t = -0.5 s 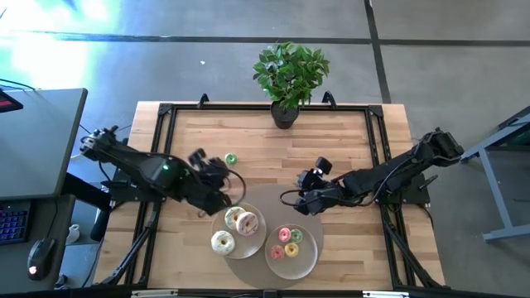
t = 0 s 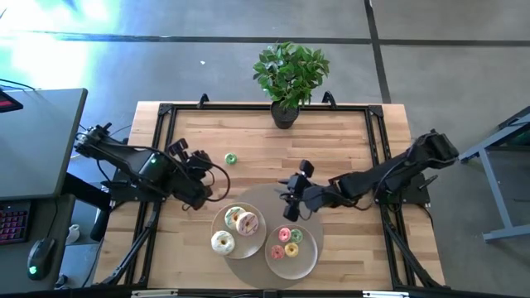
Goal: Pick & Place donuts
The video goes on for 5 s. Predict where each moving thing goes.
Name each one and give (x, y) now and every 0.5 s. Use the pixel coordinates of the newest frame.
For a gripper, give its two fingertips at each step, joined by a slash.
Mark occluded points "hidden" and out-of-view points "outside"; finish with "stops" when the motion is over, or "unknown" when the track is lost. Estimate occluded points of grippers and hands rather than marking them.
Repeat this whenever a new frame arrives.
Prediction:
robot's left gripper: (206, 162)/(206, 162) (188, 149)/(188, 149) (187, 148)/(187, 148) (188, 151)/(188, 151) (188, 150)/(188, 150) (189, 154)/(189, 154) (189, 154)/(189, 154) (190, 158)/(190, 158) (190, 157)/(194, 161) (191, 159)/(195, 163) (197, 151)/(199, 157)
robot's right gripper: (276, 189)/(279, 182) (253, 171)/(254, 164) (232, 166)/(234, 160) (231, 165)/(233, 161) (241, 172)/(241, 172) (285, 224)/(285, 223) (309, 255)/(309, 254) (306, 260)/(306, 256) (304, 256)/(304, 249) (311, 210)/(311, 207) (334, 197)/(333, 194)

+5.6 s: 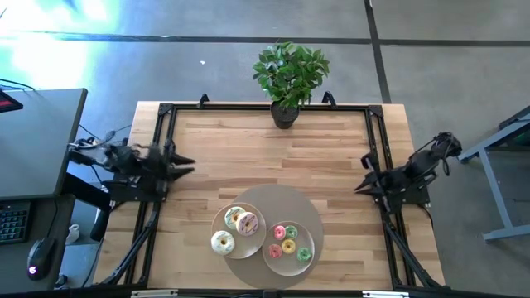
robot's left gripper: (194, 160)/(194, 167) (207, 180)/(206, 187) stops
robot's right gripper: (356, 192)/(355, 190) (350, 200)/(350, 199) (345, 202)/(345, 202) stops

